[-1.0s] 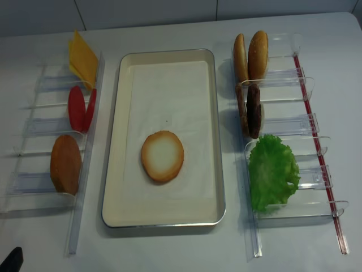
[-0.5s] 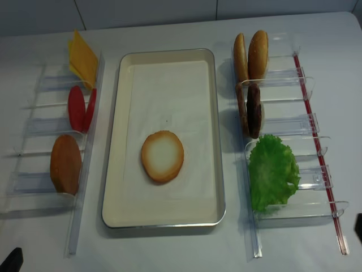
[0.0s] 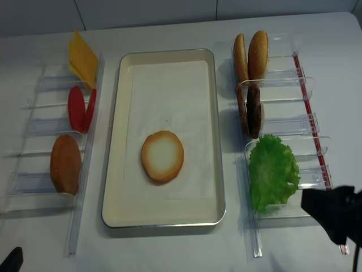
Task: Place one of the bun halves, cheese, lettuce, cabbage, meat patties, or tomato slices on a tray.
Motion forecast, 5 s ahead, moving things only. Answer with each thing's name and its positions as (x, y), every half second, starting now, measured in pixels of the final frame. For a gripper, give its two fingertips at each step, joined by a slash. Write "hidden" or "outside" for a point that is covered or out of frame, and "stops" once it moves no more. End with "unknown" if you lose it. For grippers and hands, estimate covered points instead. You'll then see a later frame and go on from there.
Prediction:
green lettuce leaf: (270, 173) (270, 173) (270, 173) (266, 172) (258, 159) (234, 147) (201, 149) (168, 151) (154, 152) (158, 152) (160, 154)
right gripper: (302, 198)/(308, 206) (278, 174)/(285, 182) (262, 161)/(272, 170) (264, 162)/(270, 167) (259, 150)/(262, 153) (234, 138)/(237, 141) (202, 141)/(204, 143) (169, 143)/(172, 145) (158, 143)/(161, 146) (168, 143)/(171, 145) (170, 145)/(175, 146)

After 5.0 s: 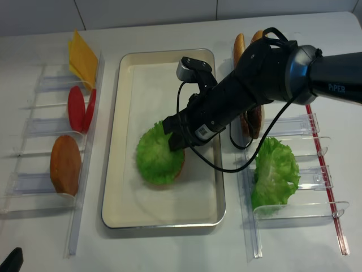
right gripper: (171, 146)/(174, 147) (160, 135)/(181, 130) (175, 125)/(203, 111) (184, 121)/(214, 105) (221, 90)/(247, 87) (310, 117)/(338, 146) outside outside outside outside outside

